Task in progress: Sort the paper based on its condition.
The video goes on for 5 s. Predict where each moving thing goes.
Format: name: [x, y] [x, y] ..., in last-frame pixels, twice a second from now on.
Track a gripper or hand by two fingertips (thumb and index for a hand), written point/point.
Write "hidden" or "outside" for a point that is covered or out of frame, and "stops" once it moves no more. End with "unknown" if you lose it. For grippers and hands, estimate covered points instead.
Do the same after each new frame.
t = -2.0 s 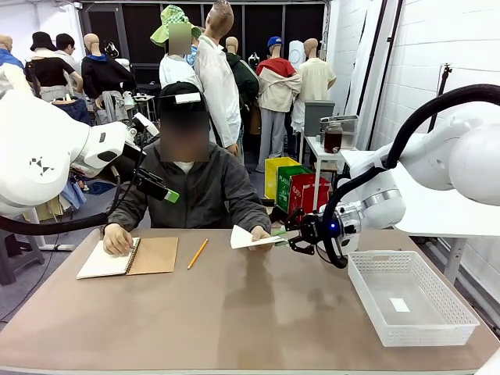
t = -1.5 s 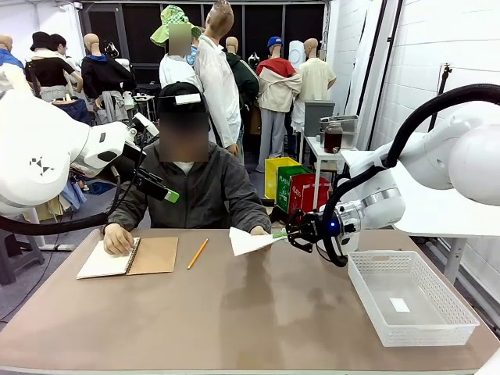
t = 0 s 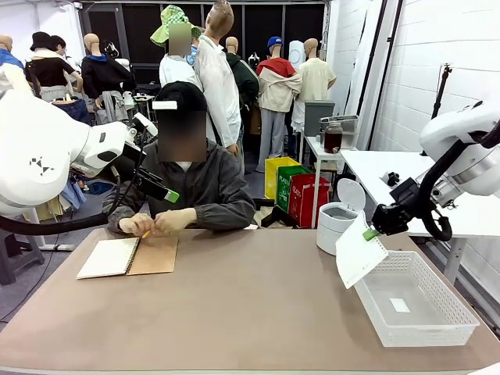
flat white paper sheet: [360, 252] [370, 257] [379, 262] [387, 268] [392, 274] [397, 282] [393, 292] [393, 300] stops
orange pencil: [152, 227] [133, 234] [114, 242] [104, 246] stops
hand on the left: [151, 227]/[146, 233] [138, 239]/[134, 245] [124, 251]/[122, 257] [117, 258]/[115, 264] [118, 258]/[116, 264] [116, 258]/[115, 264] stops
hand on the right: [156, 219]/[154, 228] [148, 227]/[142, 240] [139, 234]/[130, 251] [133, 239]/[122, 258] stops
robot's right gripper: [366, 239]/[366, 239] [367, 239]/[367, 239] [392, 250]/[392, 250] [400, 259]/[399, 259] [410, 270]/[410, 270] [413, 278]/[412, 278] [407, 288]/[406, 288] [426, 290]/[413, 286] [438, 283]/[407, 277] [439, 279]/[405, 272] [439, 280]/[405, 273]

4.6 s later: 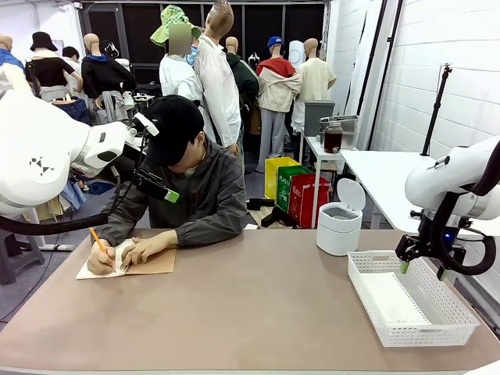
robot's right gripper: [439, 279]/[405, 272] [439, 280]/[405, 273] [421, 253]/[388, 246] [395, 223]/[365, 225] [366, 218]/[347, 228] [355, 212]/[344, 225] [349, 205]/[340, 218] [348, 201]/[339, 214] stops

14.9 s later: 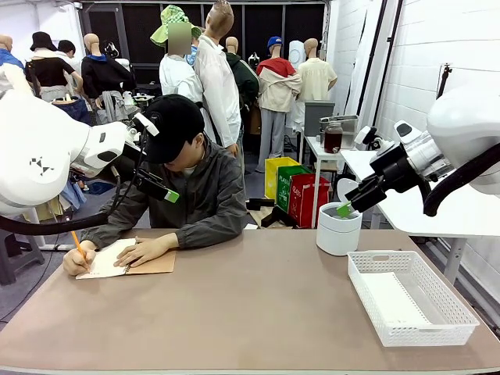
orange pencil: [78, 247] [78, 247] [77, 246] [76, 246] [74, 246] [73, 245] [83, 245] [126, 244] [156, 247] [179, 251] [198, 255]
hand on the left: [89, 260]/[86, 266] [88, 260]/[85, 266] [87, 261]/[83, 266] [86, 261]/[82, 267] [84, 261]/[79, 267] [82, 261]/[77, 266] [80, 256]/[72, 261] [109, 244]/[102, 249] [117, 246]/[112, 254] [119, 253]/[114, 263] [121, 257]/[117, 268]
hand on the right: [135, 237]/[117, 257] [135, 237]/[117, 257] [135, 237]/[117, 257] [135, 237]/[117, 257] [135, 237]/[117, 257] [135, 237]/[117, 257] [133, 235]/[118, 256] [135, 239]/[135, 249] [153, 241]/[160, 249] [174, 243]/[186, 251] [187, 244]/[199, 254]

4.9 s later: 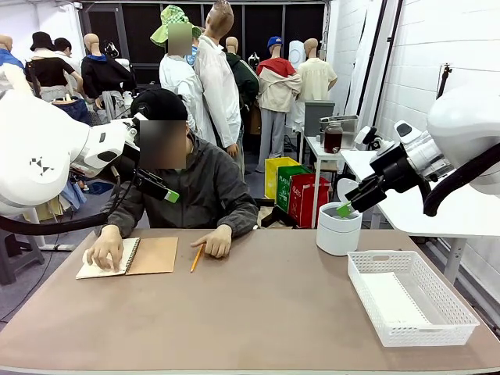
white notebook page: [109, 256] [113, 253] [116, 249] [130, 229] [144, 210] [153, 202] [155, 209] [157, 210] [159, 211] [170, 212] [170, 213]
hand on the left: [120, 258]/[116, 270] [126, 253]/[122, 264] [133, 248]/[127, 259] [137, 225]/[135, 232] [141, 202]/[144, 205] [148, 192]/[152, 195] [153, 198]/[155, 205] [154, 199]/[154, 206] [162, 204]/[161, 209] [166, 208]/[167, 220] [157, 206]/[152, 224]
hand on the right: [191, 245]/[206, 252] [171, 244]/[170, 260] [152, 243]/[134, 267] [152, 243]/[134, 267] [152, 243]/[134, 267] [152, 243]/[134, 266] [150, 241]/[135, 263] [152, 229]/[142, 245] [164, 202]/[155, 214] [164, 202]/[162, 209] [162, 203]/[154, 210]

